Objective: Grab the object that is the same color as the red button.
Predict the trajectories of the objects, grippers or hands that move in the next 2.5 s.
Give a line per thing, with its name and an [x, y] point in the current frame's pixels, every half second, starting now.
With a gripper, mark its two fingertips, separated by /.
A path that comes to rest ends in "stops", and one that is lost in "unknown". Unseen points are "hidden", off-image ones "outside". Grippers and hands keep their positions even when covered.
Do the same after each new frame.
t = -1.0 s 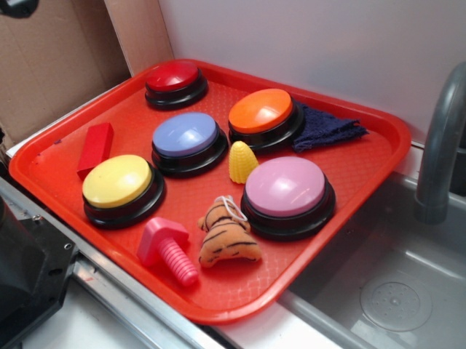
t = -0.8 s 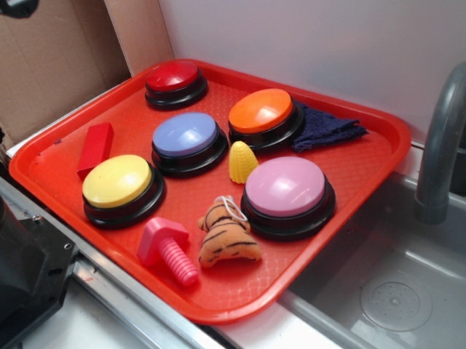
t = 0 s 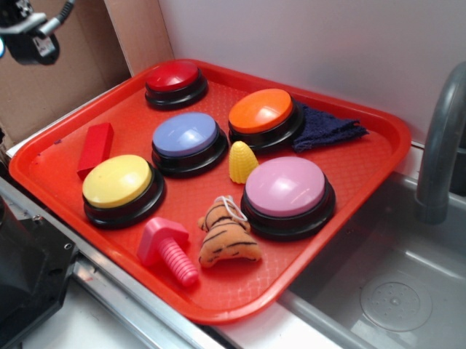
red rectangular block: [95, 151] [95, 151] [95, 151] [95, 151] [93, 153] [82, 121]
robot's right gripper: [1, 63]/[46, 66] [28, 111]/[79, 104] [63, 146]/[111, 135] [87, 152]/[129, 139] [91, 149]/[122, 141] [95, 92]/[124, 94]

